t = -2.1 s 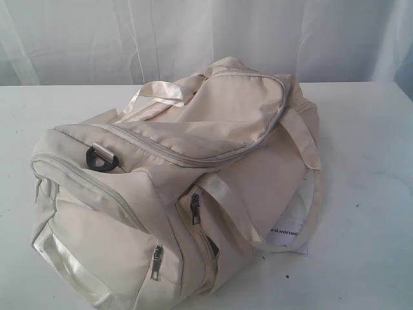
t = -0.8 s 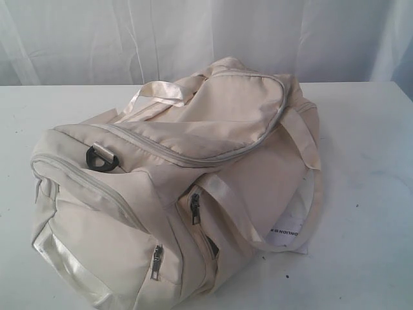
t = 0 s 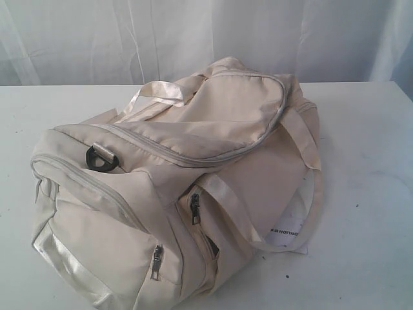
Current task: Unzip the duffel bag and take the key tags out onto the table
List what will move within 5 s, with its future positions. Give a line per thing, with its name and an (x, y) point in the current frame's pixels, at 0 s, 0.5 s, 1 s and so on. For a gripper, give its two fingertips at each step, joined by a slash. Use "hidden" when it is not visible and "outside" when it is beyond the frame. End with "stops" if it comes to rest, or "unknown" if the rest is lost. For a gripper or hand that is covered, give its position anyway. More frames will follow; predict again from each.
robot's left gripper: outside outside outside outside/(11, 111) (29, 155)/(48, 140) (53, 199)/(66, 170) (62, 200)/(69, 164) (68, 190)/(69, 185) (61, 172)/(62, 167) outside (15, 151)/(17, 147)
robot's right gripper: outside outside outside (373, 59)/(373, 59) (358, 60)/(358, 60) (358, 59)/(362, 60) (318, 65)/(370, 62) (275, 74)/(317, 71) (283, 94)/(285, 94) (337, 104)/(337, 104) (333, 53)/(340, 51)

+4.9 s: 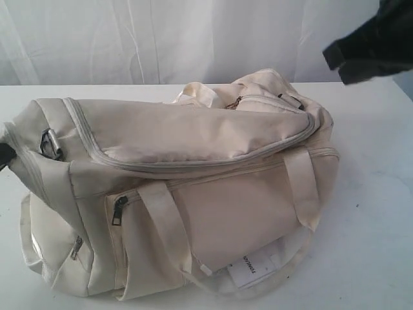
cream duffel bag: (174, 184) (176, 187) (178, 192) (181, 201) (188, 209) (190, 211) (192, 213) (193, 213) (194, 214) stops
robot's left gripper: (9, 151)/(10, 146) (26, 148)/(28, 145) (34, 153)/(36, 150) (24, 144)/(26, 141) (16, 150)/(20, 146) (6, 114)/(13, 88) (52, 52)/(53, 17) (179, 108)/(199, 82) (258, 127)/(279, 98) (262, 151)/(277, 121) (263, 136)/(277, 105)
robot's right gripper: (344, 78)/(344, 78) (277, 88)/(320, 79) (273, 133)/(304, 126) (306, 169)/(312, 167) (317, 162)/(325, 160) (321, 177)/(329, 175) (299, 159)/(331, 151) (282, 85)/(321, 78) (297, 115)/(335, 104) (324, 130)/(328, 128) (327, 150)/(330, 149)

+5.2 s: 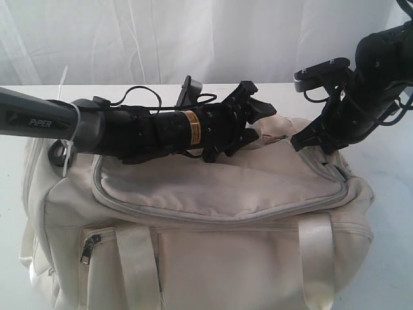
robot's left gripper: (262, 136)/(277, 105) (281, 142)/(293, 111) (289, 146)/(303, 115) (272, 138)/(284, 110) (267, 145)/(284, 120) (262, 147)/(281, 123) (257, 150)/(276, 125) (261, 147)/(274, 124) (265, 155)/(282, 133) (275, 149)/(281, 142) (275, 133)/(276, 131)
robot's right gripper: (326, 150)/(330, 149) (326, 151)/(329, 149) (326, 151)/(329, 149) (325, 150)/(328, 149) (324, 148)/(327, 147) (323, 147)/(326, 146) (322, 146)/(325, 145) (322, 146)/(325, 144) (322, 146)/(325, 144) (322, 145)/(325, 144) (323, 121)/(326, 120)

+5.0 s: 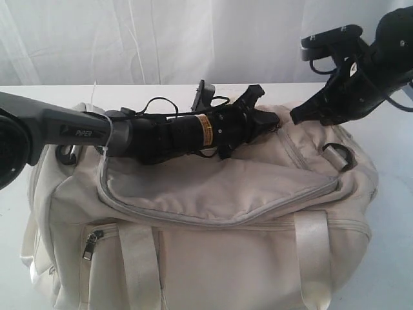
cream duffel bag: (196, 212) (196, 209) (196, 207) (197, 207) (197, 207) (197, 208) (197, 208) (198, 206) (200, 204) stops
robot's left gripper: (275, 133)/(276, 131) (236, 97)/(236, 95) (214, 77)/(215, 76) (213, 63)/(224, 65) (227, 71)/(245, 91) (222, 103)/(240, 122) (221, 127)/(223, 129) (226, 97)/(227, 99) (228, 93)/(230, 95) stops
robot's right gripper: (323, 121)/(326, 120) (323, 113)/(327, 112) (325, 114)/(329, 113) (328, 116)/(331, 115) (326, 115)/(330, 114) (325, 114)/(329, 113) (323, 113)/(326, 112) (312, 110)/(336, 103) (272, 87)/(297, 84) (267, 87)/(286, 86) (274, 83)/(275, 83)

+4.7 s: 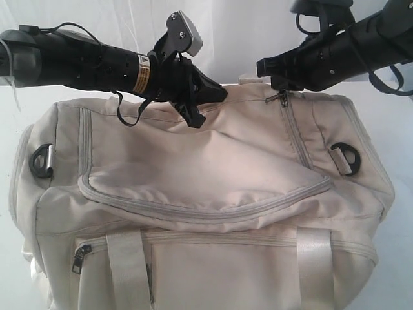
cream duffel bag: (201, 203) (201, 203) (201, 204) (203, 205) (205, 211) (206, 214) (206, 214) (206, 214) (206, 212) (205, 210) (204, 208)
robot's left gripper: (228, 93)/(230, 95) (228, 93)/(230, 95) (227, 91)/(229, 93) (229, 91)/(230, 93) (236, 89)/(238, 91) (250, 71)/(262, 97) (269, 78)/(286, 110) (277, 117)/(289, 140) (278, 115)/(280, 117) (287, 87)/(289, 89) (285, 86)/(287, 88)
robot's right gripper: (271, 84)/(280, 84) (273, 85)/(275, 85) (278, 87)/(279, 87) (287, 101)/(288, 101) (293, 120)/(294, 119) (295, 109)/(295, 108) (294, 105)/(295, 105) (294, 98)/(295, 97) (307, 118)/(307, 117) (299, 100)/(315, 96) (262, 102)/(284, 106)

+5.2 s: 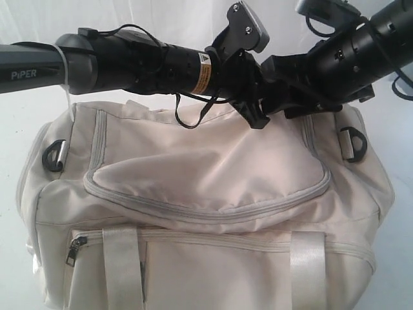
robot's left gripper: (284, 86)/(286, 88) (277, 82)/(278, 84) (276, 82)/(277, 84) (276, 83)/(277, 85) (273, 79)/(274, 81) (273, 77)/(274, 79) (271, 69)/(273, 71) (275, 67)/(277, 69) (282, 46)/(306, 51) (266, 131)/(288, 129) (266, 98)/(290, 90)
robot's right gripper: (261, 108)/(283, 112) (268, 112)/(290, 114) (264, 96)/(282, 100) (283, 106)/(284, 106) (307, 110)/(308, 110) (327, 141)/(328, 141) (318, 228)/(318, 227) (297, 250)/(298, 250) (293, 261)/(294, 261) (295, 253)/(300, 251) (264, 217)/(301, 210)

